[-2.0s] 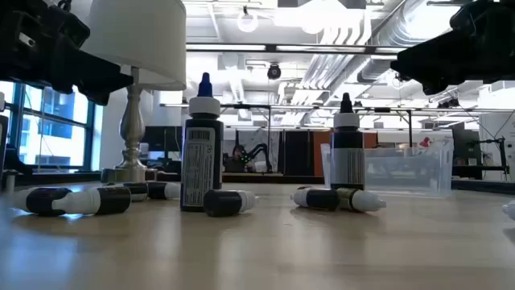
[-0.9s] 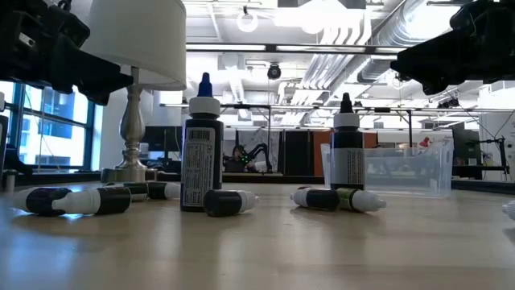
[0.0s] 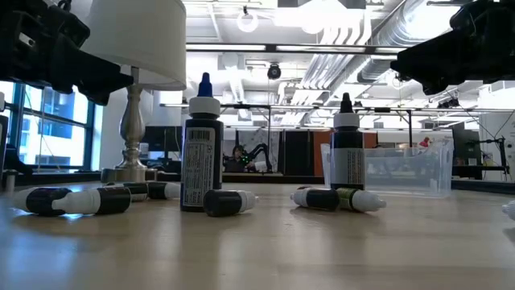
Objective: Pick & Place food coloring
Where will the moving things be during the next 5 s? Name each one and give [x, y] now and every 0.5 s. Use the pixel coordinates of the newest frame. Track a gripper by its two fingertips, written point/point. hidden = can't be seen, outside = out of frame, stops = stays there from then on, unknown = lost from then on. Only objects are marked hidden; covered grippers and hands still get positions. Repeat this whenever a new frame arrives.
robot's left gripper: [131, 84]/[118, 75] [131, 84]/[118, 75] [135, 69]/[124, 58] [140, 69]/[130, 58] [172, 66]/[163, 55] [191, 36]/[182, 25] [187, 34]/[176, 22] [188, 32]/[178, 18] [188, 32]/[178, 19] [188, 33]/[178, 20] [187, 42]/[176, 30]
robot's right gripper: [397, 57]/[391, 64] [397, 57]/[391, 64] [397, 57]/[391, 64] [397, 57]/[391, 64] [397, 57]/[391, 64] [398, 42]/[392, 55] [400, 3]/[393, 15] [339, 50]/[332, 61] [326, 77]/[313, 88] [325, 81]/[314, 91] [324, 99]/[314, 108]

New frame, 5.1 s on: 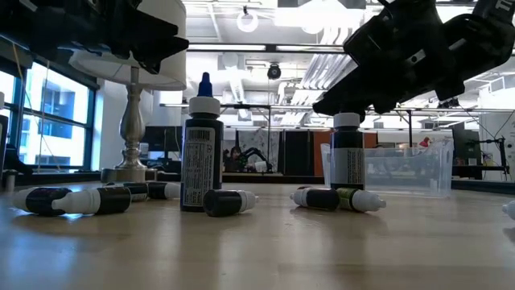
large bottle with black nozzle: [347, 156] [347, 156] [347, 156] [347, 156] [344, 155] [348, 155] [346, 156] [326, 112] [329, 114] [350, 157] [349, 159]
robot's left gripper: [187, 42]/[176, 30] [186, 47]/[175, 35] [183, 54]/[171, 42] stops
robot's right gripper: [324, 99]/[314, 108] [324, 99]/[314, 107] [325, 98]/[315, 106] [343, 69]/[326, 79] [338, 78]/[323, 86] [334, 82]/[320, 90] [337, 105]/[326, 111] [307, 49]/[305, 50] [342, 96]/[344, 96] [337, 137]/[340, 137] [327, 130]/[332, 130]

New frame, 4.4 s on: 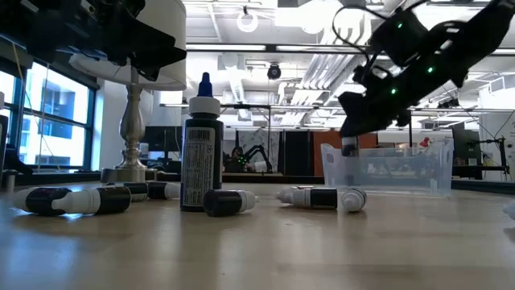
large bottle with blue nozzle: [202, 150] [202, 150] [202, 150] [202, 150] [202, 150] [240, 134] [288, 114] [329, 105] [344, 139] [345, 161] [348, 160]
robot's left gripper: [184, 53]/[173, 42] [184, 55]/[173, 43] [184, 54]/[173, 43] [185, 45]/[173, 32] [155, 9]/outside [153, 6]/outside [153, 7]/outside [153, 7]/outside [156, 9]/outside stops
robot's right gripper: [340, 135]/[343, 135] [329, 130]/[332, 130] [312, 91]/[318, 91] [258, 22]/[254, 35] [184, 63]/[182, 76] [182, 115]/[181, 120] [247, 48]/[251, 52] [320, 98]/[324, 98] [330, 122]/[335, 122] [333, 145]/[337, 144] [328, 137]/[334, 137]

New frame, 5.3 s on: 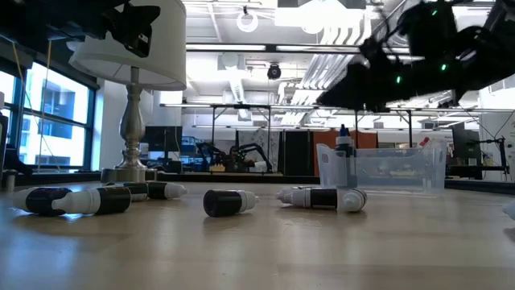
large bottle with purple nozzle: [1, 147] [1, 147] [1, 147] [1, 147] [1, 147] [1, 147] [2, 147] [3, 148] [81, 91] [188, 42] [312, 82]
robot's left gripper: [156, 9]/outside [149, 5]/outside outside outside [11, 93]/outside outside outside [19, 98]/outside [51, 49]/[42, 47] [215, 0]/outside [328, 57]/[328, 56]
robot's right gripper: [316, 97]/[321, 99] [315, 15]/[312, 28] [322, 11]/[317, 24] [322, 10]/[317, 22] [322, 5]/[317, 17] [322, 5]/[317, 17] [322, 3]/[317, 16] [322, 3]/[317, 16] outside/[317, 11] [333, 6]/[331, 18] [380, 59]/[382, 67]

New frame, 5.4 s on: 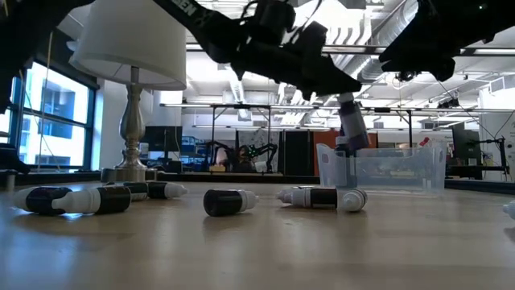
large bottle with purple nozzle: [352, 118] [337, 142] [334, 157] stops
robot's left gripper: [357, 87]/[358, 86] [347, 107]/[348, 106] [345, 127]/[346, 127] [347, 133]/[348, 133] [345, 135]/[347, 134] [345, 133]/[347, 133] [344, 134]/[347, 133] [339, 104]/[344, 101] [280, 42]/[281, 36] [218, 13]/[212, 2] [199, 20]/[192, 7]
robot's right gripper: [380, 59]/[383, 67] [381, 59]/[383, 66] [380, 56]/[382, 65] [380, 55]/[381, 64] [379, 55]/[381, 63] [379, 55]/[381, 63] [380, 55]/[381, 63] [380, 55]/[381, 64] [379, 54]/[377, 62] outside/[399, 9] outside

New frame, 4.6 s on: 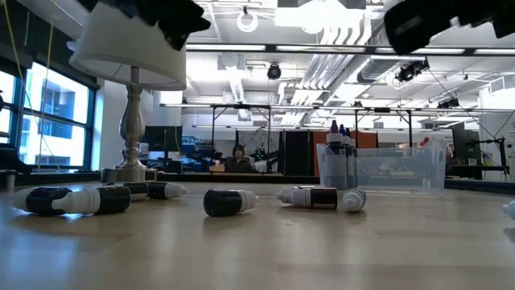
large red bottle: hidden hidden hidden hidden hidden hidden hidden hidden [432, 53] [347, 103] [358, 133]
small dark purple bottle: [512, 210] [512, 210] [512, 210] [512, 210] [512, 210] [512, 210] [512, 210] [507, 211] [491, 211] [468, 208] [470, 208]
robot's left gripper: [207, 24]/[201, 12] [199, 19]/[193, 7] [200, 9]/outside [201, 5]/outside [201, 2]/outside [201, 2]/outside [201, 1]/outside [201, 1]/outside [201, 1]/outside [201, 0]/outside [203, 4]/outside
robot's right gripper: outside outside outside outside outside outside outside outside [402, 13]/[393, 15] [340, 68]/[340, 69] [352, 108]/[354, 108]

